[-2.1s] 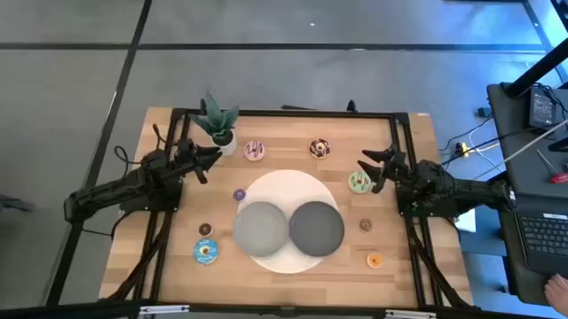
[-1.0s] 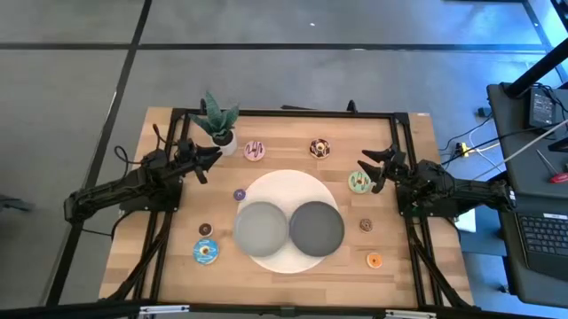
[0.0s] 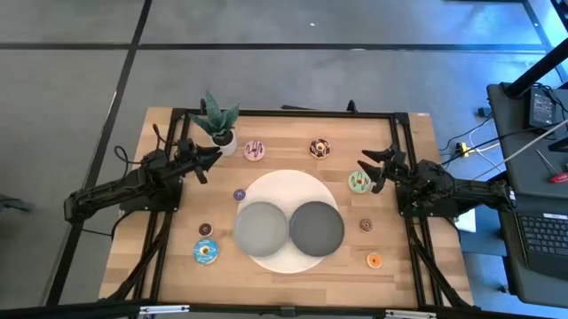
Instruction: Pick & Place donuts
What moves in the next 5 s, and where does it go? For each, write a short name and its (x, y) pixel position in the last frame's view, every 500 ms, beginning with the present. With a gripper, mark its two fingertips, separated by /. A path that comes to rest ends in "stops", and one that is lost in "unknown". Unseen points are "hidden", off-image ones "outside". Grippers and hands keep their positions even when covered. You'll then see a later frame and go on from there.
robot's right gripper: (358, 161)/(362, 151) (357, 162)/(361, 153) (359, 158)/(362, 151) (376, 138)/(383, 129) (380, 135)/(384, 129) (366, 119)/(377, 113) (357, 161)/(375, 159) (358, 181)/(375, 179) (361, 182)/(374, 181) (363, 182)/(371, 181) (353, 178)/(359, 177)

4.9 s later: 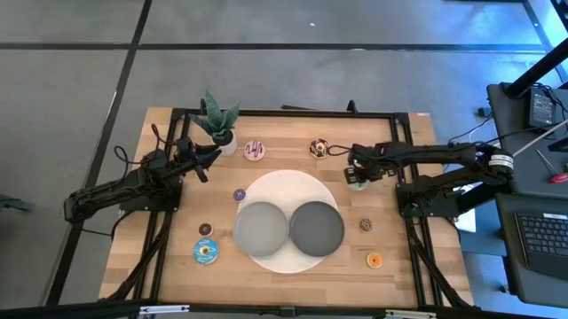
green iced donut: (357, 179) (325, 186) (310, 203) (309, 215) (313, 219) stops
robot's right gripper: (359, 179)/(365, 178) (325, 188)/(330, 187) (311, 207)/(315, 204) (311, 215)/(316, 211) (315, 217)/(320, 214) (319, 213)/(324, 209) (316, 216)/(327, 209) (315, 198)/(326, 191) (315, 158)/(326, 151) (320, 145)/(332, 140) (320, 148)/(332, 143)

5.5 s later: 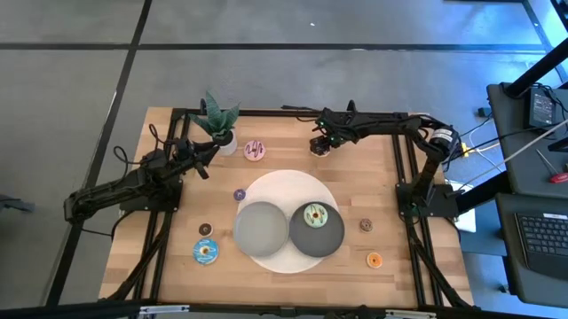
chocolate sprinkled donut: (319, 147) (319, 147) (317, 147) (313, 164) (311, 205) (312, 236) (317, 241) stops
robot's left gripper: (217, 143)/(220, 147) (217, 143)/(220, 147) (217, 143)/(220, 147) (217, 143)/(220, 147) (217, 143)/(220, 147) (217, 143)/(220, 147) (218, 144)/(220, 148) (217, 143)/(220, 147) (217, 143)/(220, 147) (220, 148)/(222, 152) (223, 154)/(224, 160)
robot's right gripper: (321, 146)/(329, 143) (322, 146)/(328, 144) (323, 145)/(328, 144) (304, 158)/(307, 155) (310, 212)/(313, 208) (315, 232)/(318, 227) (320, 231)/(323, 227) (323, 237)/(326, 233) (319, 239)/(327, 231) (327, 234)/(336, 222) (332, 186)/(342, 175)

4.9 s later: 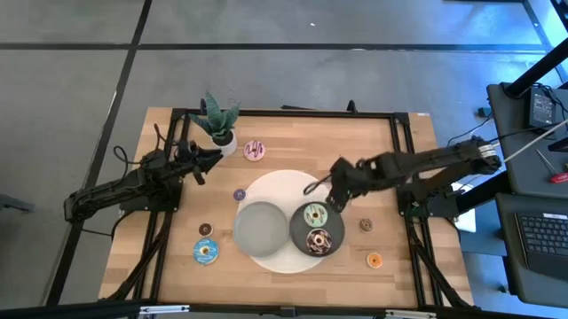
small purple donut: (239, 194) (239, 194) (239, 194) (239, 194) (239, 194) (239, 194) (239, 194) (242, 195) (252, 206) (257, 213) (257, 214)
robot's left gripper: (222, 152)/(223, 156) (224, 157)/(224, 164) (225, 164)/(228, 171) (241, 177)/(244, 187) (234, 187)/(238, 196) (235, 189)/(239, 196) (237, 190)/(239, 194) (238, 194)/(239, 197) (256, 198)/(257, 201) (256, 211)/(257, 214) (255, 211)/(257, 215)
robot's right gripper: (331, 194)/(341, 183) (326, 180)/(334, 171) (335, 156)/(341, 146) stops

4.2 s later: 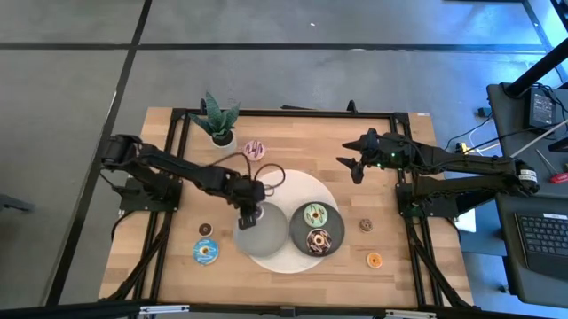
small dark chocolate donut: (205, 229) (205, 229) (205, 229) (205, 229) (205, 229) (205, 229) hidden hidden hidden hidden (234, 219)
robot's left gripper: (257, 208)/(257, 211) (256, 211)/(257, 214) (255, 210)/(257, 216) (245, 205)/(249, 211) (214, 209)/(220, 215) (204, 222)/(209, 227) (202, 222)/(207, 228) (202, 224)/(207, 229) (203, 225)/(208, 230) (204, 226)/(207, 229) (224, 219)/(226, 222)

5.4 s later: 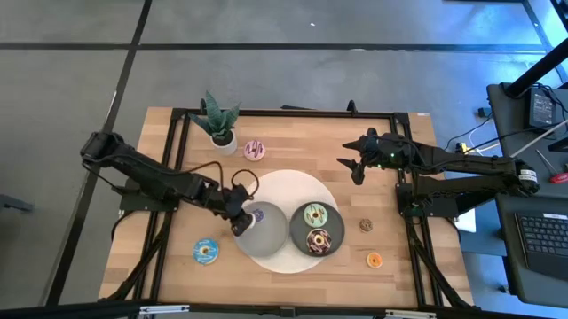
small dark chocolate donut: (248, 221) (249, 231) stops
robot's left gripper: (248, 218)/(249, 220) (252, 228)/(252, 229) (249, 233)/(250, 234) (249, 228)/(251, 233) (244, 227)/(246, 235) (266, 194)/(268, 202) (270, 175)/(270, 183) stops
robot's right gripper: (337, 160)/(343, 146) (337, 160)/(343, 146) (334, 163)/(339, 150) (333, 163)/(339, 150) (333, 163)/(339, 150) (343, 183)/(349, 174) (357, 203)/(369, 198) (367, 221)/(381, 217) (369, 226)/(382, 222) (367, 225)/(380, 221) (363, 227)/(375, 222)

